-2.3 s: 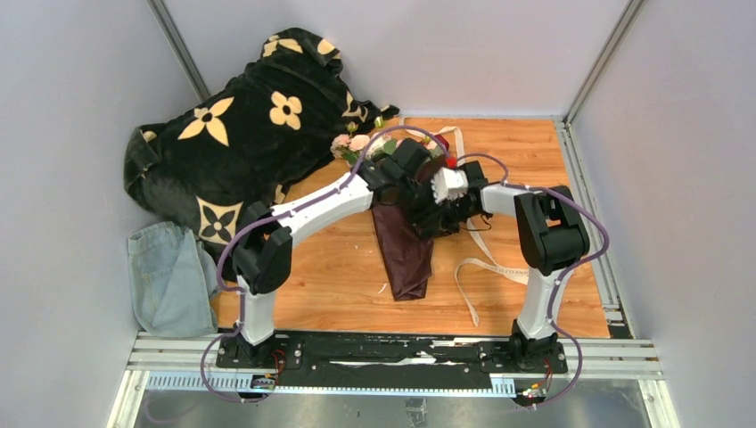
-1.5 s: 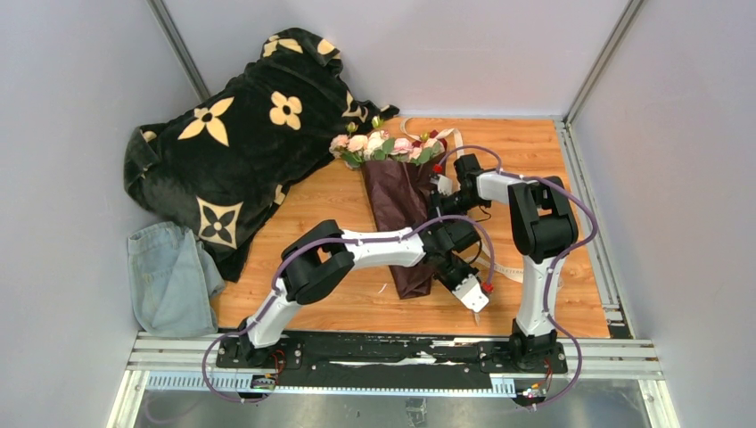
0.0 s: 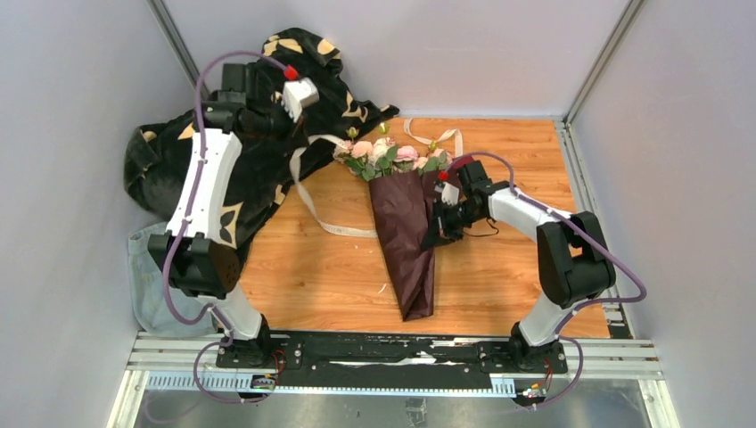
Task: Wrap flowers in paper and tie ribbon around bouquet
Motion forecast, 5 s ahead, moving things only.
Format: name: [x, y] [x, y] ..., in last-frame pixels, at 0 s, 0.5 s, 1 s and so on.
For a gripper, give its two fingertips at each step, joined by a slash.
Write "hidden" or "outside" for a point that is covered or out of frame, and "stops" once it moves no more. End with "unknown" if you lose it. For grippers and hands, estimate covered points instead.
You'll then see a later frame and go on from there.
cream ribbon: [358, 199] [373, 217] [385, 233] [383, 238] [383, 238] [391, 234] [390, 236] [384, 240] [374, 229] [372, 222] [393, 227]
robot's left gripper: [309, 144]/[309, 144] [394, 192]/[394, 192] [403, 235]/[403, 235] [403, 234]/[403, 234] [404, 236]/[404, 236] [404, 236]/[404, 236] [404, 236]/[404, 236] [404, 234]/[404, 234] [390, 204]/[390, 204] [361, 149]/[361, 149] [433, 215]/[433, 215]
robot's right gripper: [421, 247]/[421, 247] [413, 265]/[414, 266] [420, 247]/[431, 248] [463, 151]/[480, 152] [453, 149]/[469, 148] [459, 144]/[459, 144] [516, 216]/[516, 216] [436, 207]/[436, 207] [372, 229]/[372, 229] stops

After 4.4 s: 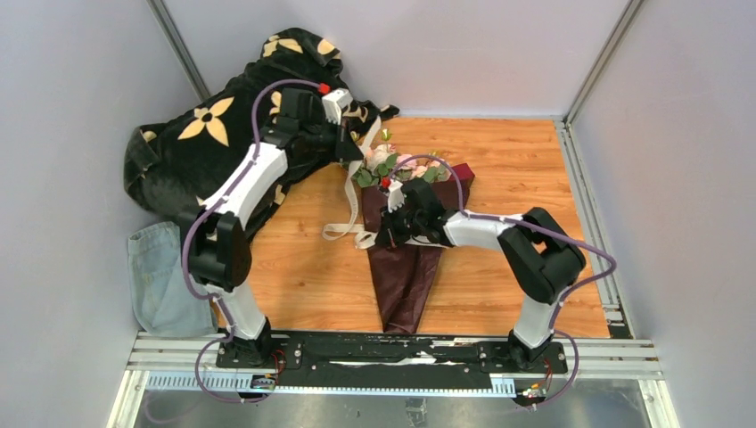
maroon wrapping paper: [411, 244] [413, 243] [416, 242] [417, 241] [417, 241] [417, 241] [417, 241] [417, 241] [425, 241] stops
cream ribbon: [366, 221] [387, 226] [408, 230] [408, 223] [405, 224] [399, 226] [400, 226] [410, 222] [422, 220] [429, 220] [435, 220]
robot's left gripper: [365, 156]/[365, 156] [401, 185]/[401, 185] [472, 221]/[472, 221] [436, 164]/[436, 164] [392, 139]/[405, 153] [366, 206]/[373, 222] [375, 220]/[375, 220] [367, 230]/[367, 230] [404, 221]/[404, 221] [414, 225]/[414, 225] [414, 225]/[414, 225]
robot's right gripper: [375, 241]/[375, 241] [374, 226]/[374, 226] [381, 223]/[381, 223] [386, 230]/[386, 230] [386, 228]/[387, 228] [387, 227]/[387, 228] [387, 225]/[388, 226] [413, 208]/[417, 210] [430, 206]/[433, 207] [451, 207]/[455, 208] [519, 206]/[530, 209]

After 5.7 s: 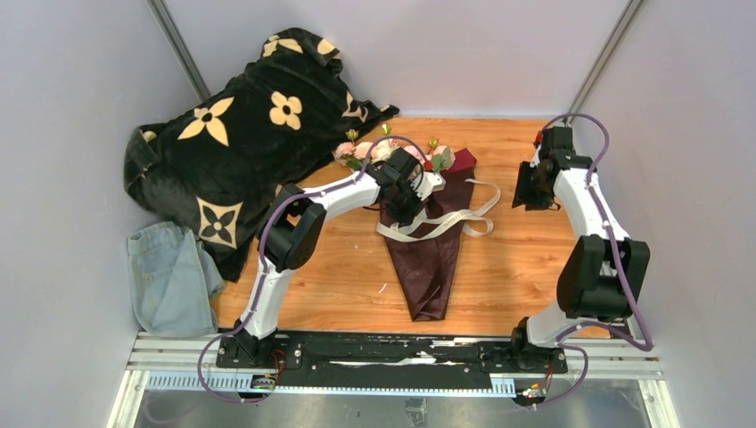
robot's left gripper: [411, 222]/[411, 222] [412, 216]/[412, 216] [419, 218]/[419, 218] [425, 219]/[420, 238] [429, 227]/[426, 237] [438, 225]/[438, 225] [444, 203]/[444, 203] [438, 208]/[438, 208] stops
robot's right gripper: [513, 205]/[523, 208] [449, 203]/[452, 203] [441, 212]/[443, 213] [440, 220]/[442, 220] [440, 220]/[441, 220] [446, 214]/[448, 215] [448, 220]/[450, 220] [489, 190]/[495, 192] [493, 221]/[505, 226] [491, 219]/[491, 219] [463, 199]/[463, 199]

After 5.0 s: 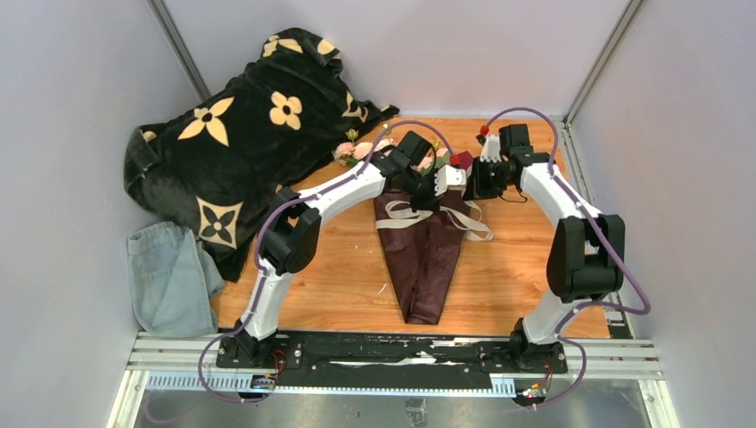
robot's left gripper: [440, 211]/[440, 211] [443, 208]/[443, 208] [443, 208]/[443, 208] [444, 205]/[444, 205] [445, 204]/[445, 204] [446, 206]/[446, 206] [446, 205]/[446, 205] [444, 200]/[444, 200] [422, 184]/[424, 209] [400, 187]/[402, 205] [403, 202]/[404, 208]
robot's right gripper: [463, 198]/[463, 198] [443, 225]/[443, 225] [441, 216]/[457, 216] [476, 212]/[486, 213] [428, 232]/[434, 229] [442, 225]/[448, 222] [446, 231]/[450, 229] [440, 234]/[440, 234] [442, 241]/[442, 241] [441, 244]/[441, 244] [443, 234]/[443, 234]

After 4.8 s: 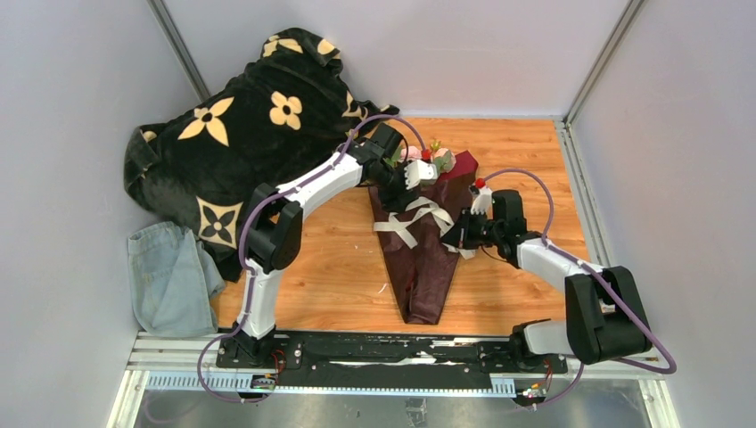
maroon wrapping paper: [422, 236] [422, 236] [422, 236] [422, 236] [422, 236] [423, 236] [412, 244] [400, 254] stops
bunch of pink flowers: [393, 158] [393, 158] [393, 158] [393, 158] [393, 158] [393, 158] [387, 168] [382, 177] stops
cream ribbon: [422, 221] [423, 220] [423, 219] [423, 219] [425, 219] [430, 220] [415, 235] [398, 249] stops
robot's left gripper: [403, 195]/[405, 212] [402, 206]/[402, 206] [401, 194]/[403, 213] [397, 205]/[399, 221] [403, 199]/[405, 208] [369, 201]/[369, 201] [271, 240]/[271, 240] [234, 237]/[234, 237] [284, 199]/[296, 222] [350, 227]/[352, 253] [354, 239]/[354, 239]
robot's right gripper: [442, 239]/[442, 239] [446, 228]/[446, 228] [449, 227]/[449, 227] [449, 228]/[449, 228] [449, 228]/[449, 228] [478, 221]/[478, 221] [581, 242]/[581, 242] [574, 251]/[574, 251] [470, 218]/[492, 217] [414, 271]/[425, 259] [423, 258]/[423, 258]

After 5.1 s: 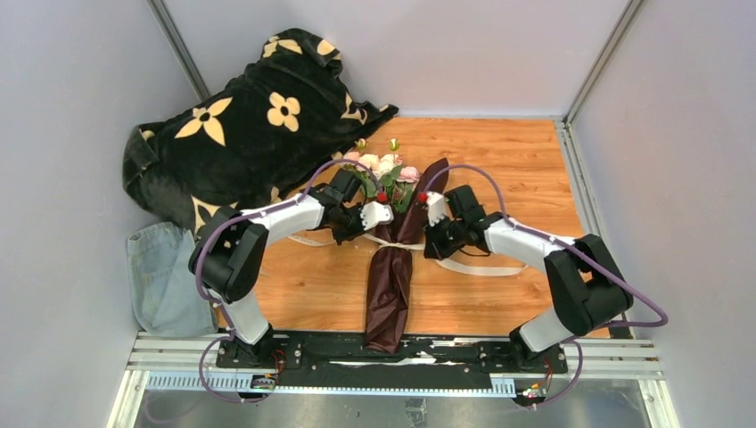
maroon wrapping paper: [397, 254] [433, 247] [451, 241] [441, 238] [435, 237] [433, 238] [433, 238] [426, 243] [420, 246] [408, 251] [384, 274]
bunch of pink flowers: [383, 176] [399, 173] [409, 169] [406, 165] [406, 163] [406, 163] [406, 163] [407, 165] [405, 169] [403, 170] [397, 185]
cream ribbon: [396, 248] [419, 240] [433, 233] [433, 231] [423, 234] [411, 238] [406, 240] [404, 242] [404, 245] [408, 246] [410, 266]
robot's left gripper: [352, 238]/[352, 238] [284, 230]/[284, 230] [269, 203]/[269, 203] [274, 185]/[274, 185] [298, 224]/[306, 253] [374, 209]/[374, 242] [395, 217]/[394, 235] [372, 240]/[372, 240] [360, 237]/[360, 237] [360, 241]/[360, 241] [383, 254]/[383, 254]
robot's right gripper: [427, 254]/[427, 254] [486, 239]/[486, 239] [472, 237]/[472, 237] [460, 249]/[460, 249] [427, 254]/[427, 254] [420, 249]/[420, 249] [416, 253]/[416, 253] [458, 247]/[458, 247] [470, 255]/[470, 255] [470, 248]/[476, 252] [418, 251]/[427, 238]

